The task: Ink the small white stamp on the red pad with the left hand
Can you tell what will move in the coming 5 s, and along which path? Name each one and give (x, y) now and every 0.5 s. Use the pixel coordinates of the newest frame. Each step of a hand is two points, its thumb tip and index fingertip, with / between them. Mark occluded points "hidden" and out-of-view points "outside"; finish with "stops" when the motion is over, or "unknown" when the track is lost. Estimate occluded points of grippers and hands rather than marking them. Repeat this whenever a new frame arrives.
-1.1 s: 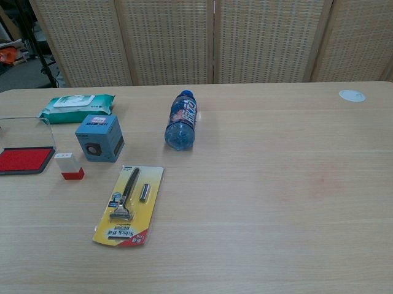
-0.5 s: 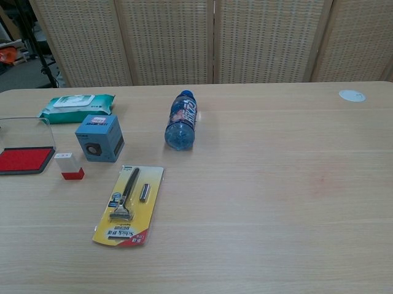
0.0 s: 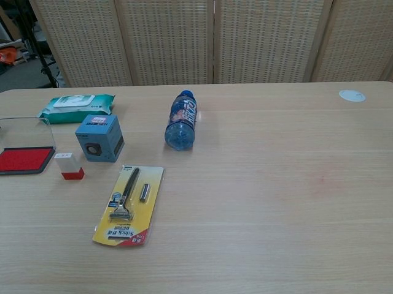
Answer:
small white stamp with red base: (69, 166) (69, 166) (69, 166) (69, 166) (69, 166) (69, 166) (70, 166) (60, 157) (33, 140) (1, 141) (3, 146)
left robot hand: outside outside (29, 148)/(44, 132) (47, 156)/(57, 143) (60, 161)/(68, 149) (64, 163)/(70, 152) (66, 162)/(70, 153) (56, 152)/(59, 145) (35, 134)/(39, 127) outside (1, 140)/(2, 133)

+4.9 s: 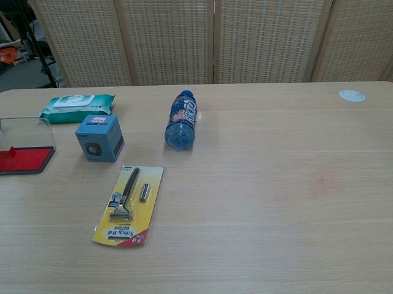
small white stamp with red base: (2, 146) (8, 148) (8, 152) (8, 152) (8, 149) (26, 138) (45, 152) (50, 164) (50, 168) stops
left robot hand: (0, 140)/(1, 132) (4, 141)/(7, 135) (4, 145)/(7, 140) (5, 146)/(8, 140) (4, 142)/(7, 136) (19, 133)/(25, 126) (39, 147)/(45, 140) (46, 159)/(51, 152) (45, 165)/(50, 157) (45, 164)/(50, 157) (45, 162)/(52, 154)

